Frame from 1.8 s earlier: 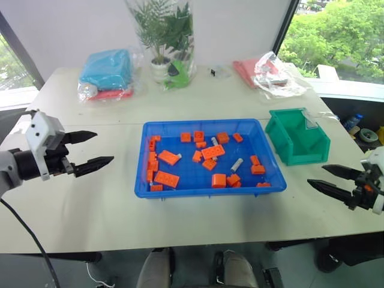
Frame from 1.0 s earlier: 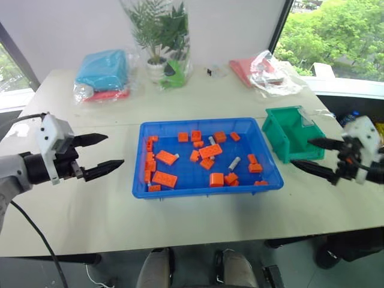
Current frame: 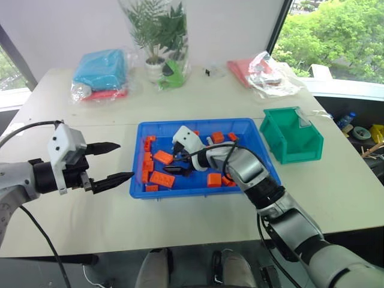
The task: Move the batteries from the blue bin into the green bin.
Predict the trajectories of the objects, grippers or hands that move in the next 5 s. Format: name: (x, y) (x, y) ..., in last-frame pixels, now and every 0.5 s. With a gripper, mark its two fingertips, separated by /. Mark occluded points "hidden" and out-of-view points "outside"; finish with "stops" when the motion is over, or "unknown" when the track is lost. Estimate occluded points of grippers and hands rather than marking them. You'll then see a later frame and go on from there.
grey battery: hidden (169, 160) (168, 160) (165, 161) (185, 154) (236, 137) (286, 121) (291, 141) hidden hidden hidden
long orange brick: (163, 157) (161, 155) (160, 148) stops
left gripper: (121, 146)/(135, 173) (120, 146)/(135, 173) (119, 142)/(135, 168) (122, 144)/(137, 171) (131, 147)/(144, 176) (141, 146)/(153, 176) (152, 145)/(161, 176) (156, 143)/(164, 174) stops
right gripper: (174, 150)/(162, 169) (169, 152)/(163, 162) (165, 146)/(159, 153) (164, 145)/(161, 161) (186, 144)/(183, 164) (238, 132)/(233, 144) (289, 119)/(283, 124) (252, 118)/(244, 133) (216, 128)/(218, 151) (208, 138)/(214, 163) (204, 142)/(208, 161)

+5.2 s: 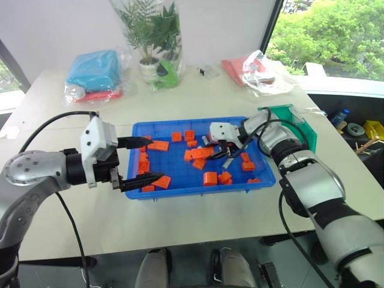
grey battery: (203, 154) (202, 153) (202, 152) (205, 153) (199, 154) (192, 157) (192, 156) (192, 156) (271, 127) (299, 135) hidden
long orange brick: (203, 153) (165, 145) (159, 157) (161, 157) (161, 157) (161, 157) (160, 157) (161, 157) (163, 156) (160, 156) (159, 157)
square orange brick: (199, 163) (199, 163) (200, 164) (202, 164) (202, 164) (199, 170) stops
small orange brick: (188, 155) (188, 156) (190, 156) (191, 156) (191, 156) (187, 158) (185, 157) (185, 155) (184, 155) (180, 154) (180, 154)
left gripper: (153, 141)/(165, 174) (157, 139)/(167, 170) (158, 138)/(168, 169) (164, 135)/(173, 167) (165, 135)/(175, 167) (164, 134)/(175, 164) (165, 132)/(176, 163) (165, 132)/(175, 163) (166, 131)/(175, 162) (170, 129)/(179, 159) (167, 129)/(177, 160)
right gripper: (204, 146)/(206, 158) (167, 139)/(166, 155) (205, 137)/(191, 152) (206, 135)/(193, 152) (200, 144)/(194, 154) (236, 121)/(226, 134) (216, 134)/(208, 145) (193, 151)/(186, 160) (274, 124)/(267, 133) (300, 110)/(289, 123) (244, 115)/(228, 128)

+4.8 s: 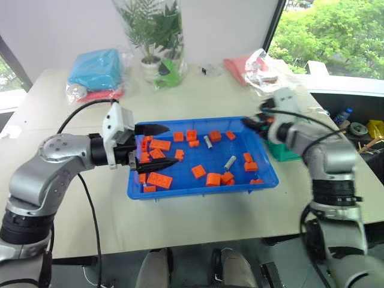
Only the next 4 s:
grey battery: (208, 142) (209, 142) (243, 130) (277, 119) (294, 130) (289, 148) hidden hidden (292, 149)
grey battery: (230, 162) (231, 162) (231, 162) (231, 162) (232, 162) (232, 162) (231, 162) (243, 151) (273, 124)
right gripper: (259, 106)/(241, 120) (221, 128)/(208, 140) (252, 122)/(241, 131) (283, 115)/(274, 122) (305, 111)/(290, 121) (271, 123)/(262, 140) (236, 141)/(240, 159) (240, 140)/(243, 155) (275, 119)/(272, 129)

